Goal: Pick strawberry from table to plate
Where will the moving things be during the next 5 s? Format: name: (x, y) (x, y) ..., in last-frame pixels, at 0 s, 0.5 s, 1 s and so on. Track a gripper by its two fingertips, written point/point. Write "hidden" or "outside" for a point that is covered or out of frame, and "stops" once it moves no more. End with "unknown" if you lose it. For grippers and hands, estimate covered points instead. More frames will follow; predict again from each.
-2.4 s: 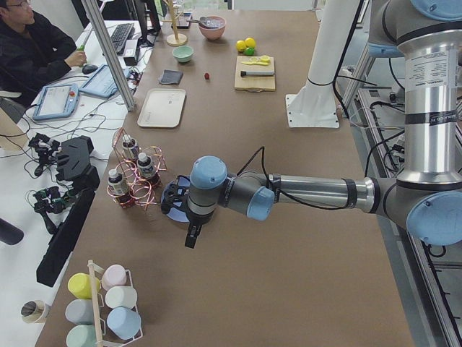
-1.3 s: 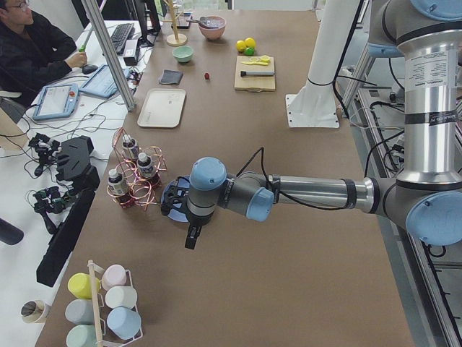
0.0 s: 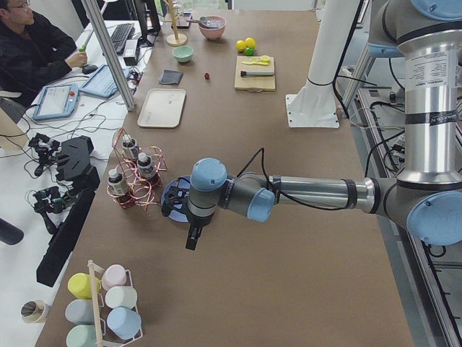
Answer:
robot's left gripper: (191, 245)/(199, 221) (189, 243)/(197, 219) (188, 243)/(196, 219) (186, 245)/(195, 221) (182, 244)/(193, 220) (178, 243)/(190, 220) (177, 231)/(186, 209) (177, 229)/(185, 208) (183, 228)/(188, 208) (185, 230)/(189, 211) (187, 229)/(190, 211)
robot's right gripper: (227, 4)/outside (227, 3)/outside (227, 3)/outside (227, 3)/outside (226, 2)/outside (221, 3)/outside (215, 9)/(215, 4) (213, 19)/(213, 14) (212, 23)/(213, 18) stops

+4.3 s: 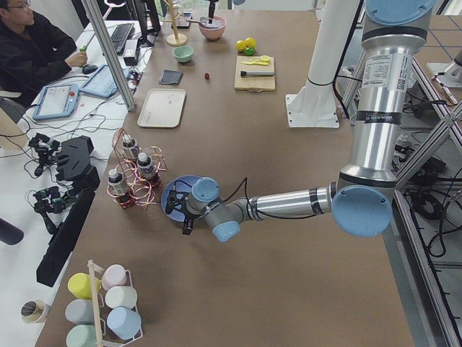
blue plate: (185, 198) (185, 197) (186, 197) (187, 194) (195, 184) (202, 163) (205, 130) (210, 111) (219, 106) (228, 100) (235, 97)
robot's left gripper: (185, 229)/(189, 210) (186, 230)/(189, 212) (186, 227)/(189, 211) (189, 221)/(190, 218) (195, 212)/(195, 210) (195, 184)/(195, 183) (206, 154)/(206, 153) (211, 131)/(211, 130) (221, 118)/(221, 117) (237, 111)/(237, 110) (239, 113)/(239, 112)
robot's right gripper: (211, 25)/(212, 20) (211, 26)/(212, 21) (211, 26)/(212, 21) (210, 26)/(212, 21) (210, 25)/(212, 20) (211, 26)/(212, 21) (209, 33)/(210, 27) (207, 46)/(208, 40) (207, 57)/(208, 50) (207, 64)/(208, 57) (207, 70)/(208, 62)

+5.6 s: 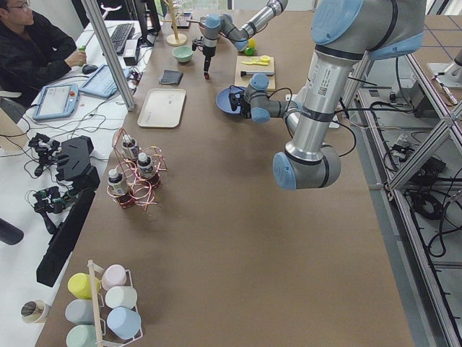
red strawberry: (206, 76) hidden hidden hidden hidden hidden hidden hidden hidden hidden (236, 103)
robot's left gripper: (241, 115)/(241, 114) (241, 115)/(241, 115) (241, 116)/(241, 115) (239, 122)/(236, 110) (234, 130)/(233, 115) (220, 141)/(223, 126) (209, 149)/(211, 133) (206, 167)/(211, 150) (206, 172)/(210, 156) (206, 173)/(210, 157) (201, 179)/(206, 162)
robot's right gripper: (206, 76)/(208, 69) (206, 78)/(208, 71) (207, 79)/(208, 76) (205, 75)/(206, 73) (203, 73)/(204, 71) (210, 79)/(210, 77) (225, 93)/(225, 90) (234, 102)/(234, 99) (236, 106)/(236, 102) (234, 105)/(234, 96) (228, 89)/(230, 80)

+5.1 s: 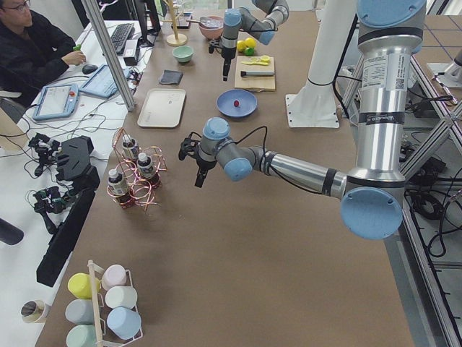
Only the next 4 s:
robot's left gripper: (198, 186)/(204, 168) (184, 215)/(194, 196) (179, 237)/(186, 214) (182, 246)/(189, 222) (181, 255)/(189, 230) (181, 250)/(188, 225) (174, 235)/(183, 211) stops
robot's right gripper: (225, 82)/(227, 73) (218, 56)/(219, 48) (217, 32)/(218, 25) (224, 17)/(225, 10) (227, 10)/(228, 4) stops

